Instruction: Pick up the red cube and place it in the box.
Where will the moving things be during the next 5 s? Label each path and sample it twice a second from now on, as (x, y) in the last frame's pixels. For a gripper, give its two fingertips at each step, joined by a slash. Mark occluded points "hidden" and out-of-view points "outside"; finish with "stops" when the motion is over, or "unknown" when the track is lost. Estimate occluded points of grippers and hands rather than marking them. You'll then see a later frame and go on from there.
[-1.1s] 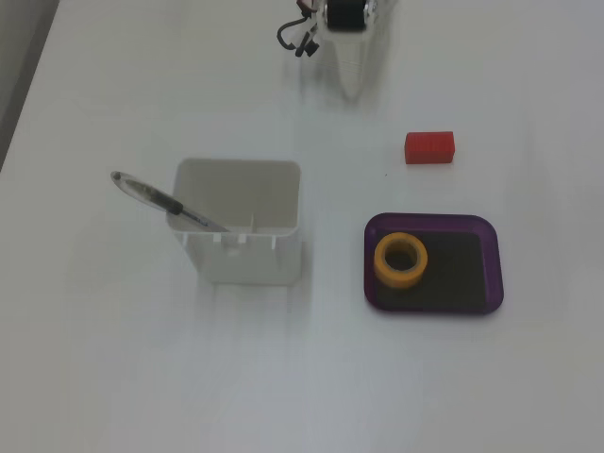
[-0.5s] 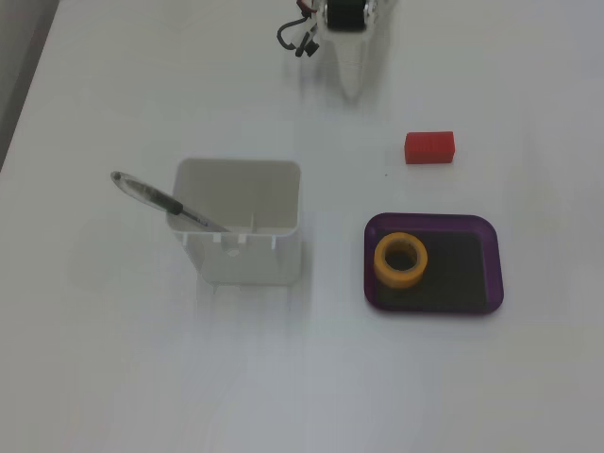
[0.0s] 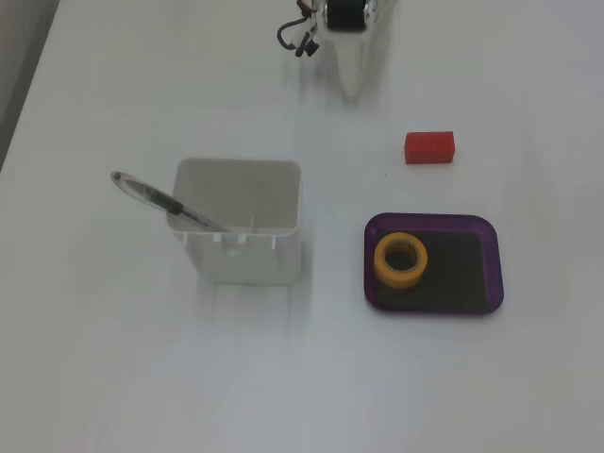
red cube: (429, 148) (429, 148) (429, 148) (429, 148) (429, 148) (429, 148) (429, 148) (429, 148) (429, 148) (439, 144) (462, 132)
gripper: (350, 84)/(350, 85) (350, 84)/(350, 85) (350, 84)/(350, 85) (353, 85)/(353, 85) (357, 93)/(355, 95) (380, 92)/(379, 113) (424, 100)/(423, 137) (419, 119)/(418, 154) (425, 130)/(425, 156) (420, 135)/(420, 153) (436, 138)/(436, 144)

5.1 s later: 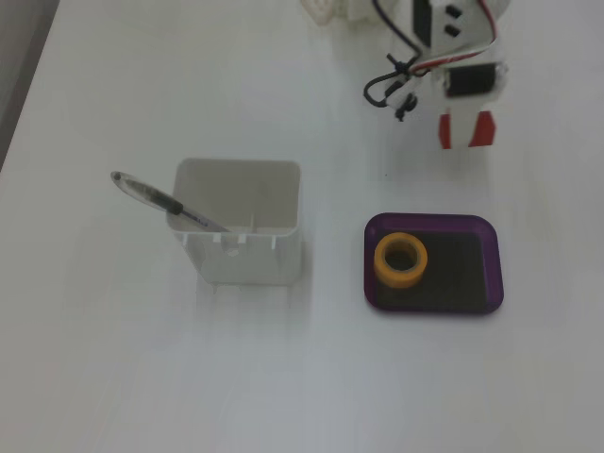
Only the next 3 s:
red cube: (467, 130) (554, 147) (531, 232) (494, 250) stops
gripper: (460, 133)/(462, 139) (540, 159)/(544, 164) (517, 235)/(520, 242) (482, 246)/(484, 253) stops

